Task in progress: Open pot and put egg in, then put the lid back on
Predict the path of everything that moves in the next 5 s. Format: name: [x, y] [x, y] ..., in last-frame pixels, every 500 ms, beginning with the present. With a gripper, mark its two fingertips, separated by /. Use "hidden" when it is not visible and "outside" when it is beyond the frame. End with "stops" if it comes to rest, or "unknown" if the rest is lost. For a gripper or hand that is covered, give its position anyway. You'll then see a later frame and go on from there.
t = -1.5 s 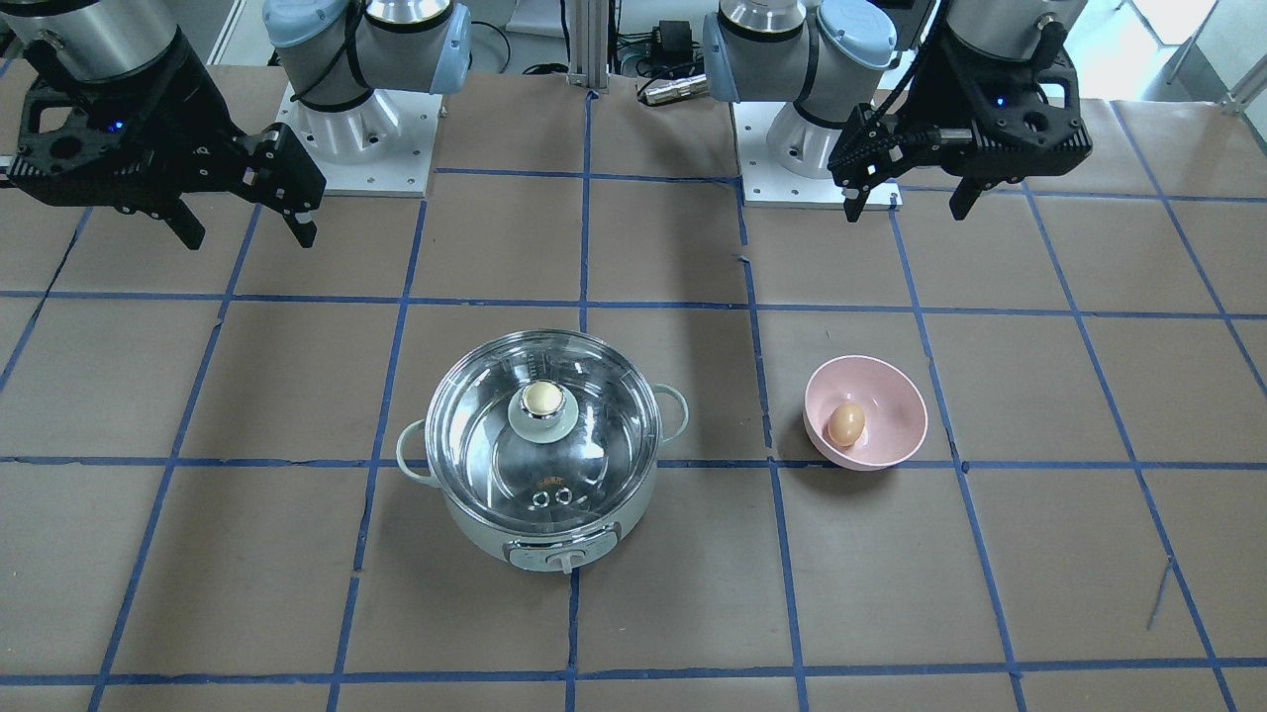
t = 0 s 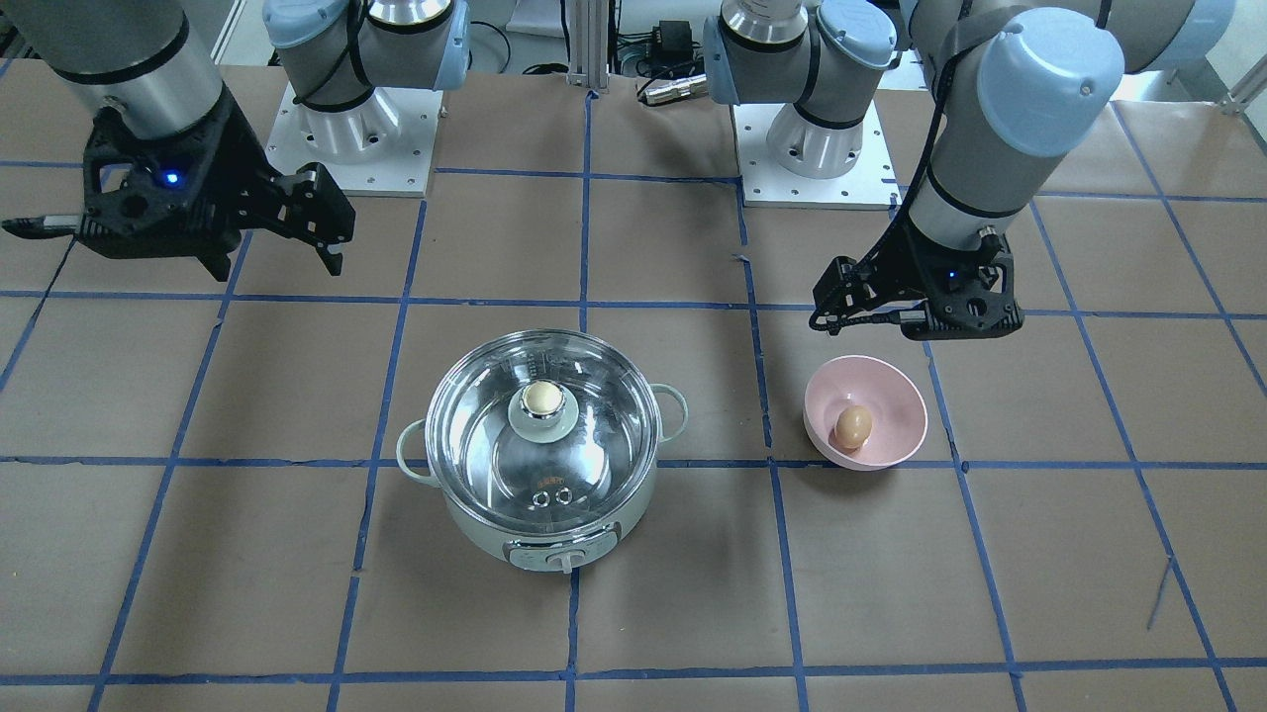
glass pot lid: [542, 423] [542, 423] [542, 423] [542, 423] [531, 415] [498, 390] [465, 365] [402, 333] [332, 300] [319, 293] [318, 292]
robot's left gripper: [917, 325]/[834, 329] [926, 347]/[848, 349] [918, 375]/[843, 373] [913, 398]/[839, 387] [904, 406]/[834, 393] [901, 409]/[831, 396] [900, 413]/[831, 398] [894, 418]/[827, 400] [890, 424]/[823, 405] stops
robot's right gripper: [334, 272]/[229, 276] [461, 362]/[359, 372] [571, 412]/[480, 415] [581, 413]/[494, 415] [580, 413]/[499, 415] [563, 417]/[517, 419] [528, 366]/[474, 366] [355, 279]/[298, 274] [339, 269]/[281, 264] stops

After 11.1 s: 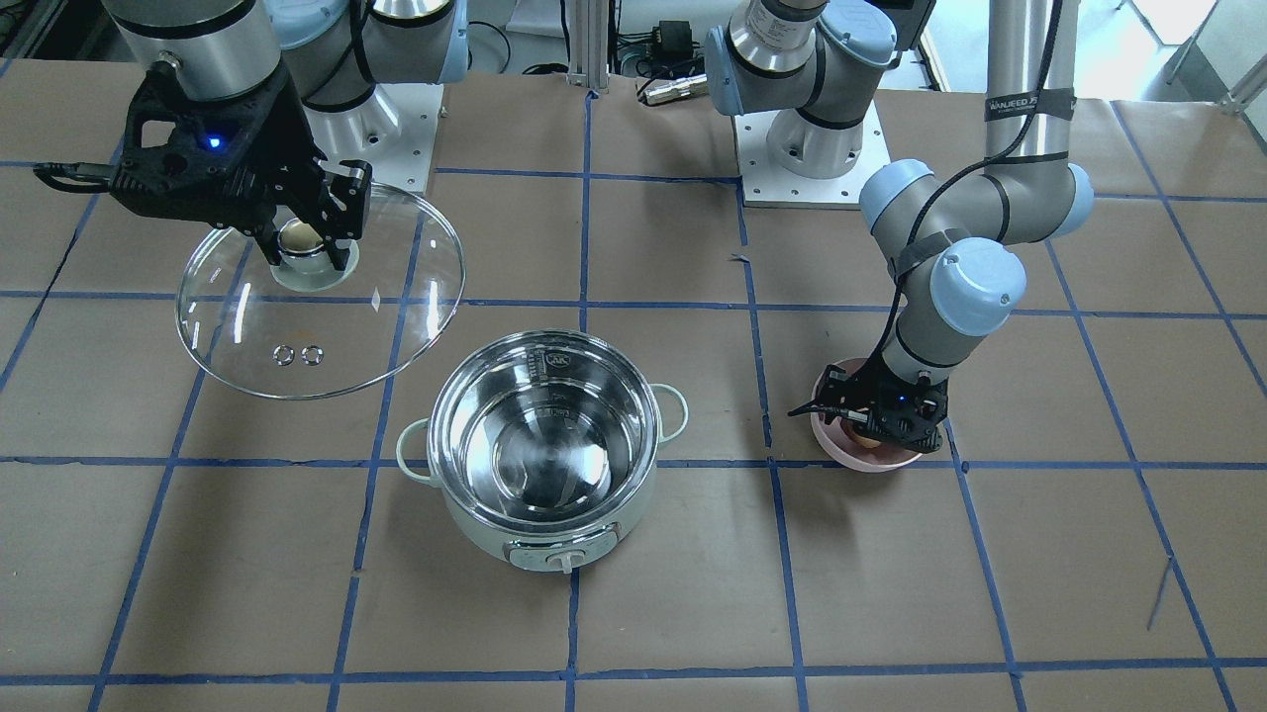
brown egg: [867, 431] [864, 431] [866, 432] [870, 433] [864, 430] [854, 426] [773, 428] [688, 431] [633, 435] [621, 439] [609, 443]
robot's left gripper: [882, 434]/[829, 419] [877, 434]/[830, 421] [870, 433]/[837, 424] [875, 435]/[841, 427] [890, 430]/[855, 422] [872, 429]/[833, 421] [782, 429]/[740, 423] [692, 430]/[649, 425] [644, 441]/[602, 437] [628, 452]/[588, 448] [625, 447]/[587, 445]

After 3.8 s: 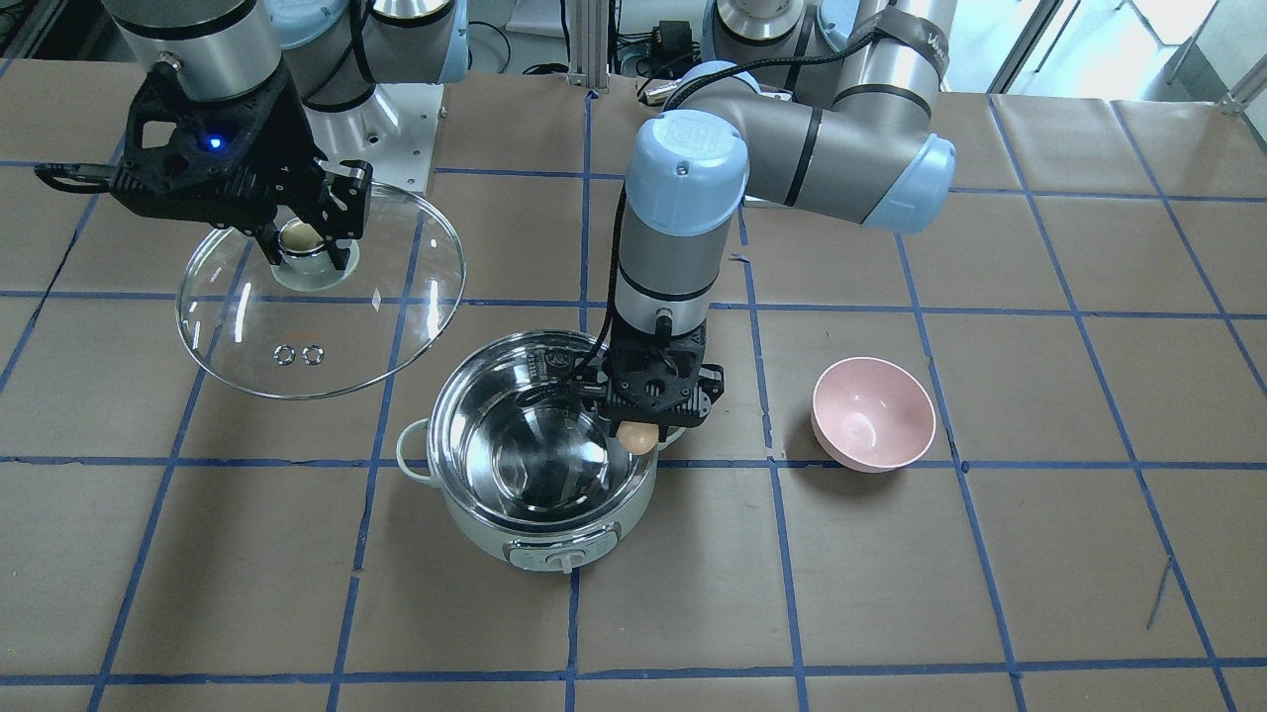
glass pot lid: [321, 291] [321, 291] [321, 291] [321, 291] [322, 291] [322, 291] [341, 307] [369, 332] [436, 369] [504, 408] [543, 429]
brown egg: [637, 433] [625, 437] [614, 442] [605, 446] [610, 451] stops
robot's left gripper: [658, 436]/[616, 432] [630, 451]/[589, 447] [625, 449]/[585, 446] [627, 446]/[589, 444] [632, 444]/[585, 441] [652, 443]/[580, 438] [710, 422]/[628, 421] [816, 337]/[730, 338] [883, 243]/[787, 241] [939, 228]/[841, 228] [949, 238]/[851, 239]
robot's right gripper: [340, 265]/[283, 261] [340, 266]/[283, 261] [340, 266]/[283, 261] [340, 266]/[283, 261] [340, 266]/[283, 261] [341, 265]/[284, 261] [341, 268]/[283, 263] [410, 316]/[352, 314] [548, 391]/[497, 391] [572, 415]/[523, 413] [569, 425]/[521, 423]

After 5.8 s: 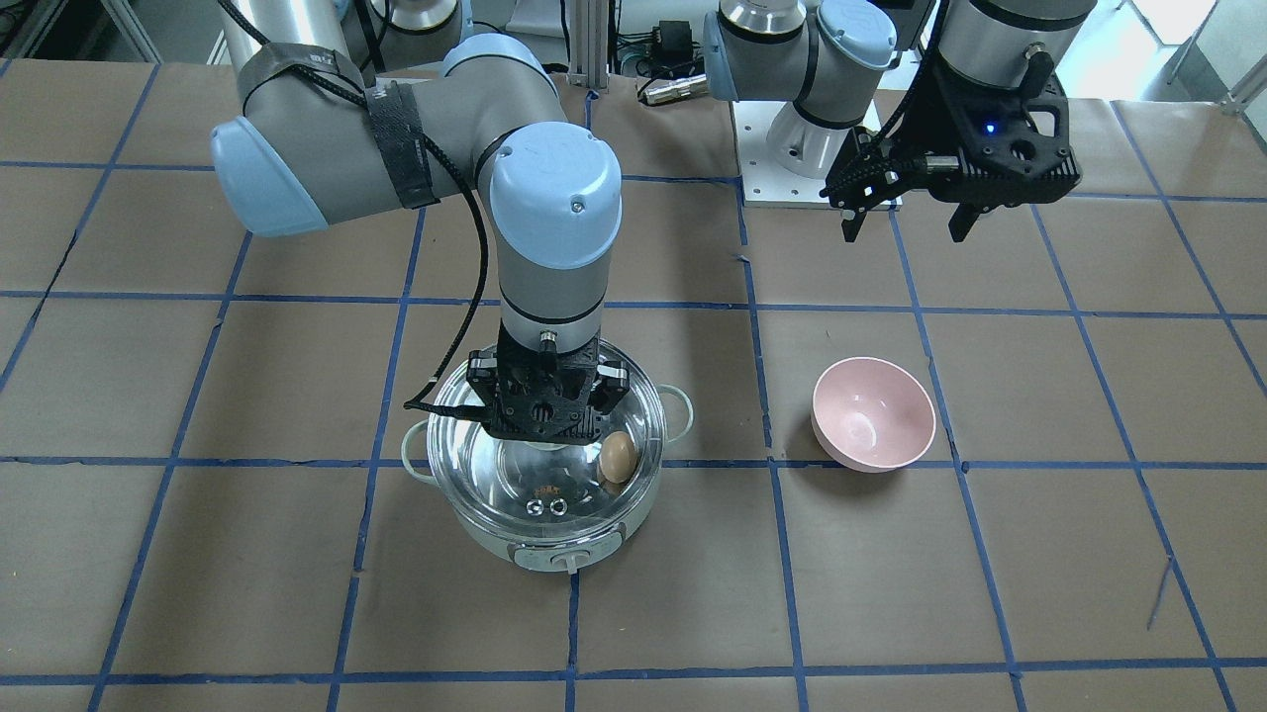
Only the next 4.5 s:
robot's right gripper: [570, 426]/[523, 422] [571, 424]/[524, 420] [573, 420]/[526, 417] [573, 420]/[526, 417] [573, 418]/[527, 415] [572, 417]/[526, 414] [571, 417]/[525, 414] [575, 404]/[498, 400] [444, 298]/[341, 290] [342, 245]/[232, 239]

